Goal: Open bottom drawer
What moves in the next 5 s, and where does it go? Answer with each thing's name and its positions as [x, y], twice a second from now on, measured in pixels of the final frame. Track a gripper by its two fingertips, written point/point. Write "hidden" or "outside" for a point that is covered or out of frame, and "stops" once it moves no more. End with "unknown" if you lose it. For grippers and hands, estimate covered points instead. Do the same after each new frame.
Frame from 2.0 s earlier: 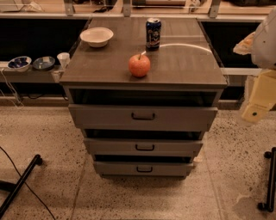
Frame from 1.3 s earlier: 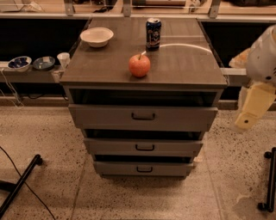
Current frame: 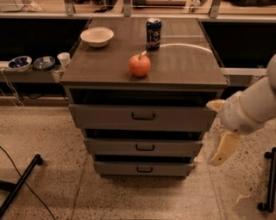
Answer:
robot gripper with yellow fingers: [207, 105]/[213, 164] [185, 134]/[192, 189] [180, 138]/[190, 193] [176, 139]/[177, 187] [174, 143]/[171, 187] [173, 149]/[170, 190] [171, 153]/[173, 194] [172, 156]/[176, 194] [173, 159]/[176, 197] [173, 163]/[177, 200] [172, 167]/[177, 203]

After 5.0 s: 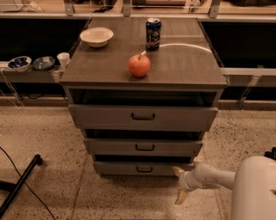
gray drawer with black handle: [143, 167] [143, 167] [143, 167] [143, 167] [143, 168] [143, 170] [143, 171] [143, 173] [143, 175] stops
robot gripper with yellow fingers: [172, 167]/[177, 203] [170, 163]/[174, 197] [166, 159]/[170, 192] [165, 161]/[167, 187] [165, 162]/[166, 187] [165, 167]/[167, 192] [166, 171]/[168, 198] [167, 175]/[169, 202] [167, 180]/[170, 207] [166, 180]/[170, 209] [166, 173]/[171, 207]

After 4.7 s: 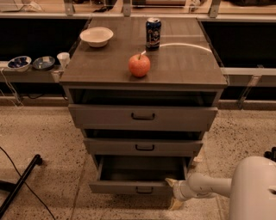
robot gripper with yellow fingers: [166, 179]/[170, 209] [167, 170]/[171, 207] [167, 168]/[170, 200] [166, 170]/[168, 191] [165, 171]/[166, 182] [166, 170]/[166, 184] [165, 174]/[166, 181] [165, 176]/[166, 178] [164, 177]/[165, 179] [163, 178]/[164, 181] [163, 183]/[164, 186]

